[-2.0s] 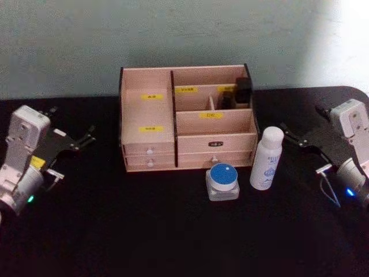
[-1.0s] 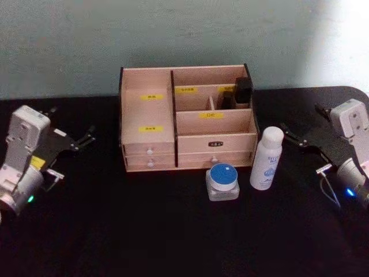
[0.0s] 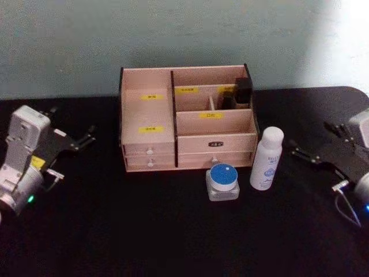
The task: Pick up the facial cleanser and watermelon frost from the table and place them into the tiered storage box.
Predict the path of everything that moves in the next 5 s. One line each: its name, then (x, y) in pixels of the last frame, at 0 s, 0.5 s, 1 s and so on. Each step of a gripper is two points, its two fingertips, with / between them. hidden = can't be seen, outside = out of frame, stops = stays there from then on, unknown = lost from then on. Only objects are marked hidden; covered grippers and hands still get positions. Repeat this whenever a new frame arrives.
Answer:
white cleanser bottle: (267, 159) (267, 159) (267, 159) (267, 159) (267, 159) (267, 159) (268, 158) (271, 150) (254, 121) (238, 92) (223, 74)
robot's right gripper: (294, 142)/(327, 123) (281, 162)/(312, 142) (265, 160)/(295, 142) (254, 158)/(283, 141) (253, 158)/(282, 141) (255, 156)/(279, 143) (258, 154)/(275, 144) (268, 148)/(285, 138) (259, 114)/(277, 103) (232, 83)/(249, 72) (211, 68)/(228, 58)

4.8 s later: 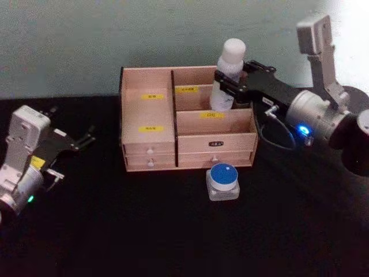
white cleanser bottle: (228, 75) (216, 72) (206, 72) (201, 77) (200, 84) (201, 90) (200, 94) stops
robot's right gripper: (217, 71)/(234, 60) (204, 66)/(220, 56) (197, 66)/(213, 57) (191, 72)/(207, 63) (191, 82)/(206, 73) (192, 86)/(207, 77) (191, 87)/(208, 77) (187, 90)/(213, 75) (191, 82)/(218, 66) (204, 116)/(229, 97) (216, 155)/(239, 132)

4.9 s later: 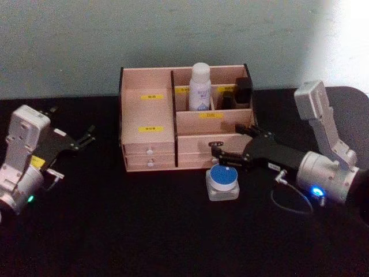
clear jar with blue lid: (223, 182) (223, 182) (223, 182) (223, 182) (223, 182) (223, 182) (223, 182) (223, 182) (223, 182) (223, 169) (215, 142)
robot's right gripper: (214, 149)/(238, 127) (219, 182)/(240, 157) (220, 192)/(239, 166) (217, 189)/(237, 164) (214, 186)/(233, 161) (214, 186)/(234, 162) (214, 186)/(234, 162) (216, 182)/(231, 165) (216, 182)/(231, 165) (217, 171)/(232, 154) (211, 140)/(227, 122)

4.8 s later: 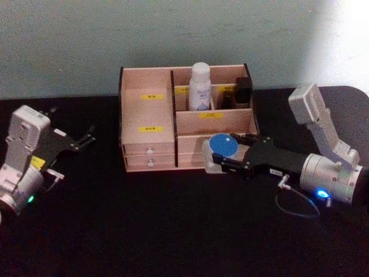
clear jar with blue lid: (220, 154) (208, 126) (187, 113) (167, 100) (155, 94) (153, 100) (152, 105) stops
robot's right gripper: (215, 153)/(231, 135) (201, 125)/(217, 107) (178, 101)/(194, 83) (155, 89)/(171, 72) (145, 96)/(161, 80) (144, 104)/(159, 89) (144, 105)/(160, 89) (142, 108)/(163, 86) (144, 102)/(166, 81) (163, 76)/(188, 56) (201, 45)/(229, 27)

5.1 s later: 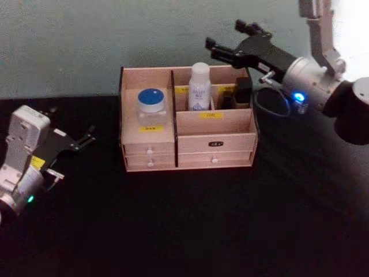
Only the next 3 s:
robot's right gripper: (210, 40)/(239, 22) (269, 50)/(304, 39) (279, 100)/(313, 91) (277, 109)/(311, 100) stops

